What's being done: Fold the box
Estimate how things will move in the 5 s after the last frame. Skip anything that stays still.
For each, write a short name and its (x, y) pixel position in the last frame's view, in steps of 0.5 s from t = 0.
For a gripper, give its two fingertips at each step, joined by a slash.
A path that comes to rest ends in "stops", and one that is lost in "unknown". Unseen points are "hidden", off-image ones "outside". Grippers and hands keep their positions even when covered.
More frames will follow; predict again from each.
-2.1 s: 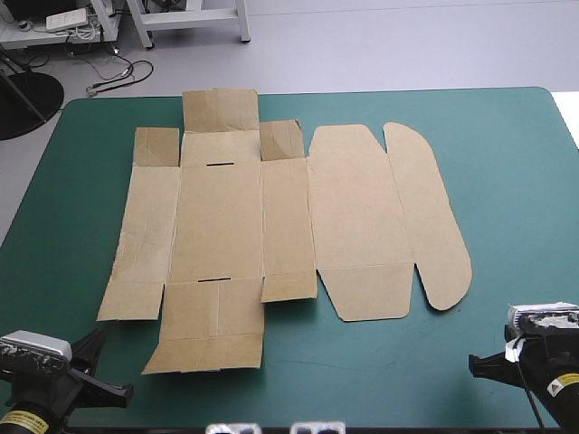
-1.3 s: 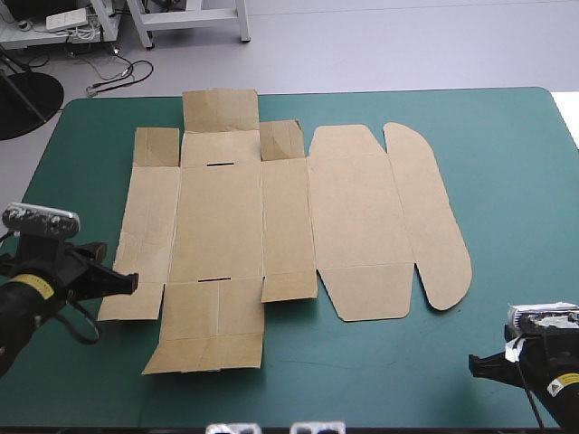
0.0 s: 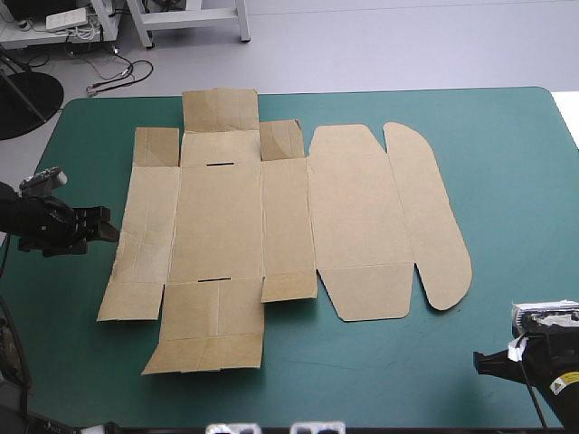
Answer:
brown cardboard box: (276, 228) (276, 228) (277, 227) (278, 226) (282, 226) (313, 234) (327, 269) (344, 285) (343, 292) (340, 295) (337, 297)
left gripper: (119, 236)/(116, 241) (138, 243)/(120, 261) (151, 246)/(140, 257) (162, 246)/(156, 250) (163, 221)/(158, 225) (199, 187)/(194, 188) (235, 190)/(232, 185) (279, 199)/(279, 192) (287, 216)/(287, 207) (283, 221)/(283, 211) (280, 225)/(280, 216)
right gripper: (513, 329)/(518, 327) (513, 329)/(518, 327) (513, 329)/(518, 327) (513, 329)/(518, 327) (513, 329)/(518, 327) (513, 329)/(518, 327) (513, 329)/(519, 327) (516, 323)/(521, 322) (519, 290)/(525, 288) (492, 216)/(497, 216) (465, 142)/(470, 143)

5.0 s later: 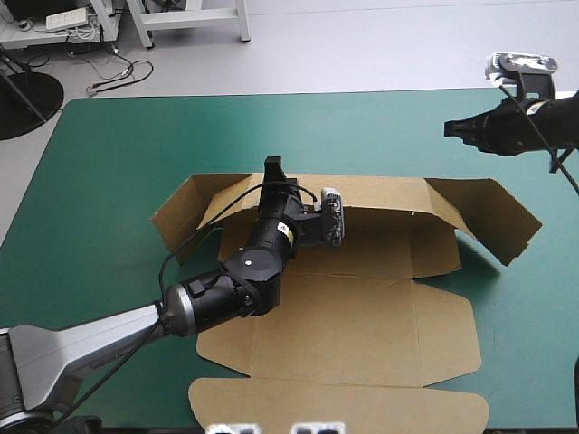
brown cardboard box: (337, 297) (336, 293) (327, 288) (323, 289) (320, 289) (319, 289) (325, 288) (323, 285) (320, 287) (317, 288) (315, 284)
left gripper: (280, 225)/(280, 216) (280, 215)/(280, 206) (280, 215)/(281, 206) (280, 215)/(282, 206) (280, 215)/(283, 206) (280, 214)/(284, 206) (279, 214)/(281, 205) (272, 209)/(275, 200) (273, 209)/(276, 200) (273, 210)/(276, 201) (269, 201)/(273, 192)
right gripper: (464, 140)/(470, 142) (462, 170)/(467, 172) (454, 192)/(459, 194) (449, 198)/(454, 200) (444, 204)/(448, 207) (451, 203)/(456, 205) (479, 178)/(484, 180) (466, 162)/(471, 164) (453, 180)/(459, 183) (441, 199)/(446, 202) (467, 186)/(473, 188)

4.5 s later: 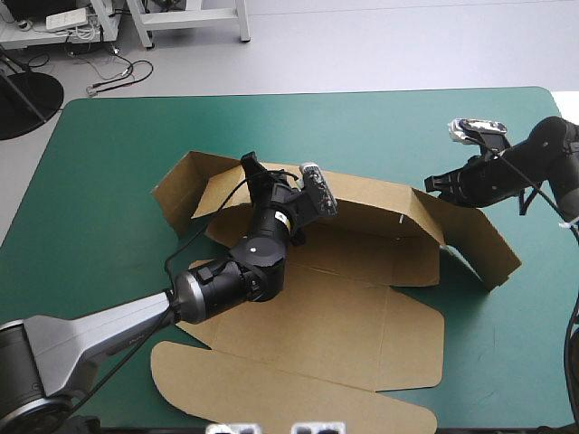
brown cardboard box: (317, 288) (315, 284) (313, 280) (325, 270) (323, 270) (317, 272) (314, 278) (308, 281) stops
left gripper: (273, 210)/(276, 201) (270, 201)/(273, 192) (266, 192)/(269, 183) (263, 183)/(267, 174) (263, 183)/(267, 174) (263, 183)/(267, 174) (268, 189)/(271, 180) (278, 193)/(279, 184) stops
right gripper: (441, 199)/(446, 202) (467, 186)/(473, 188) (494, 173)/(500, 174) (483, 154)/(488, 156) (449, 148)/(454, 150) (427, 167)/(432, 170) (413, 187)/(417, 191) (412, 195)/(417, 199) (405, 208)/(408, 213) (404, 218)/(407, 223) (390, 215)/(392, 221)

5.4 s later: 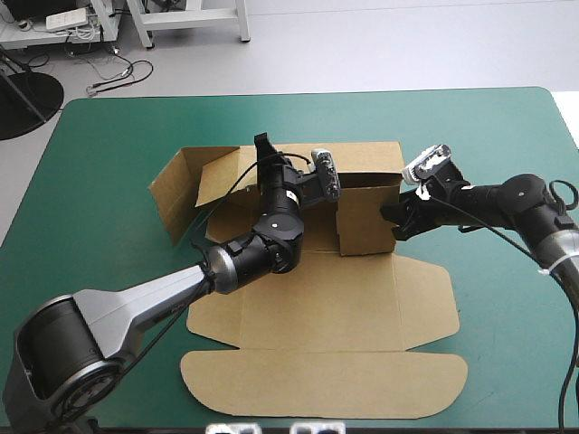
brown cardboard box: (309, 278) (317, 272) (317, 272) (334, 282) (338, 286) (337, 285) (335, 289) (332, 292) stops
left gripper: (278, 193)/(279, 184) (279, 193)/(279, 184) (280, 194)/(280, 184) (303, 208)/(301, 182) (304, 210)/(307, 153) (146, 156)/(178, 160) (71, 175)/(112, 180) (60, 182)/(99, 186) (60, 184)/(98, 188) (64, 184)/(100, 188) (65, 184)/(100, 188)
right gripper: (381, 209)/(384, 215) (381, 196)/(384, 202) (393, 183)/(401, 187) (393, 183)/(401, 187) (392, 184)/(400, 188) (401, 181)/(410, 186) (410, 180)/(419, 183) (386, 184)/(394, 183) (381, 165)/(402, 163) (394, 160)/(427, 159) (383, 188)/(401, 186)

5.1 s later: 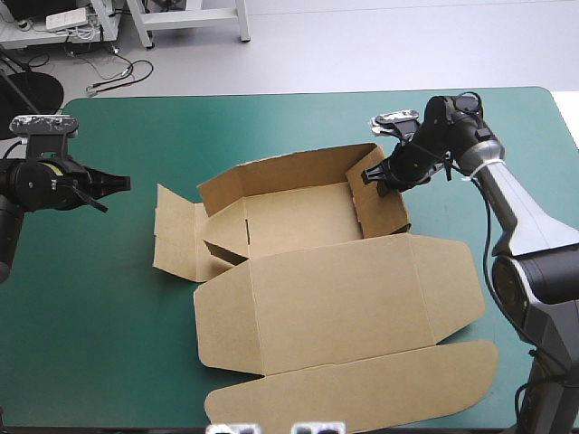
brown cardboard box: (330, 292) (335, 247) (339, 202) (318, 187) (331, 189) (335, 190) (341, 187) (343, 181) (341, 185) (337, 192) (332, 201)
left gripper: (65, 184)/(100, 188) (83, 163)/(104, 168) (101, 142)/(108, 148) (155, 139)/(157, 144) (194, 122)/(196, 127) (204, 125)/(206, 130) (217, 133)/(219, 138) (215, 129)/(217, 134) (220, 128)/(222, 134) (227, 128)/(229, 136) (174, 77)/(179, 87)
right gripper: (380, 193)/(395, 191) (408, 153)/(422, 152) (437, 113)/(448, 114) (434, 102)/(445, 105) (434, 103)/(445, 106) (434, 105)/(445, 108) (435, 105)/(446, 108) (438, 101)/(449, 103) (430, 102)/(441, 104) (418, 105)/(429, 107) (413, 112)/(424, 115)

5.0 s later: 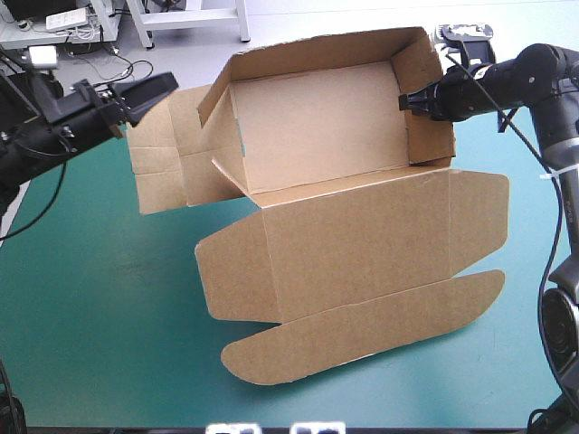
brown cardboard box: (332, 201) (323, 204) (316, 199) (313, 191) (314, 190) (316, 190) (319, 183) (316, 182) (305, 194) (282, 204) (267, 212)
left gripper: (172, 75)/(177, 85) (93, 78)/(99, 88) (108, 101)/(112, 108) (162, 110)/(165, 117) (184, 113)/(186, 120) (198, 114)/(199, 121) (212, 115)/(212, 123) (215, 118)/(217, 127) (213, 130)/(213, 139) (200, 132)/(201, 141) (190, 130)/(191, 139)
right gripper: (413, 112)/(424, 115) (413, 111)/(424, 114) (410, 107)/(421, 110) (406, 103)/(417, 106) (400, 101)/(411, 104) (393, 100)/(404, 102) (392, 96)/(403, 98) (389, 100)/(400, 103) (373, 107)/(383, 110) (348, 118)/(359, 121) (334, 127)/(345, 129)

